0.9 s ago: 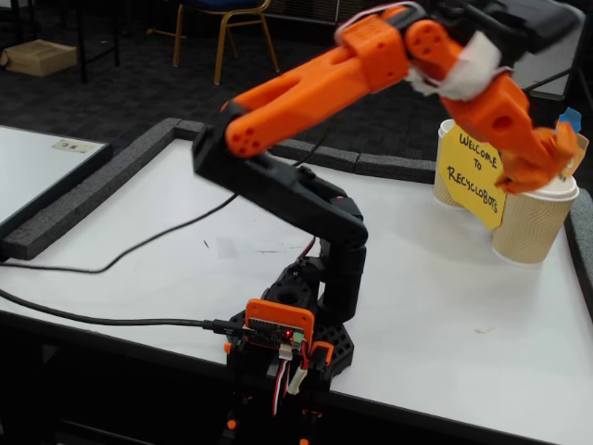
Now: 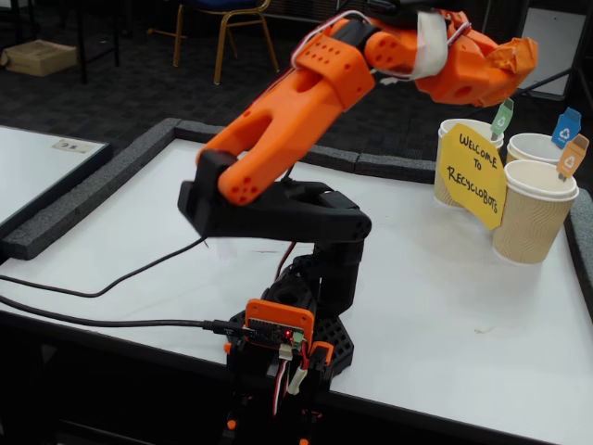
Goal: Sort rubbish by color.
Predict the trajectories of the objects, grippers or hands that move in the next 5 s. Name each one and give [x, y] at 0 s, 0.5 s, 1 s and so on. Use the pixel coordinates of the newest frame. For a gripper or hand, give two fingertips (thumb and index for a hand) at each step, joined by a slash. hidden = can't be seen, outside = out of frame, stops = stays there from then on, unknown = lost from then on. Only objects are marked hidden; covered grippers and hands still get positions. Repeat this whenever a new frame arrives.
crumpled orange paper: [512, 65] [539, 97] [555, 123] [563, 123] [550, 164] hidden hidden hidden hidden hidden hidden
human hand: outside outside [8, 43]/[2, 68] [12, 52]/[2, 92] [11, 49]/[1, 80] outside outside outside outside outside outside
gripper: [515, 82]/[513, 77] [546, 103]/[544, 100] [573, 121]/[570, 119] [588, 113]/[584, 111] [591, 119]/[581, 111] [588, 125]/[575, 116] [555, 113]/[555, 113] [494, 104]/[494, 104] [459, 84]/[458, 84] [385, 101]/[385, 101] [356, 164]/[356, 164]

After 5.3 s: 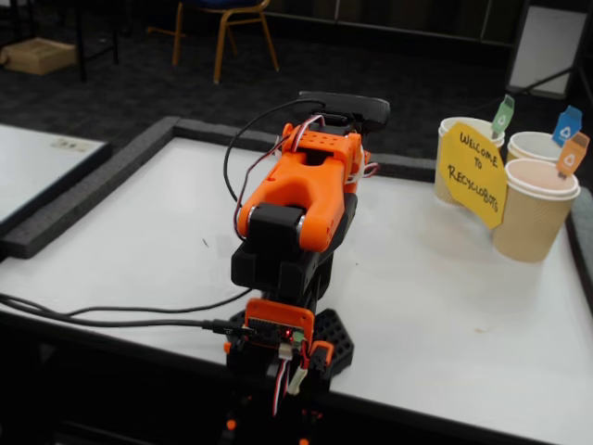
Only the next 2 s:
gripper: [342, 209]/[342, 209] [333, 222]/[335, 219] [327, 233]/[327, 231] stops

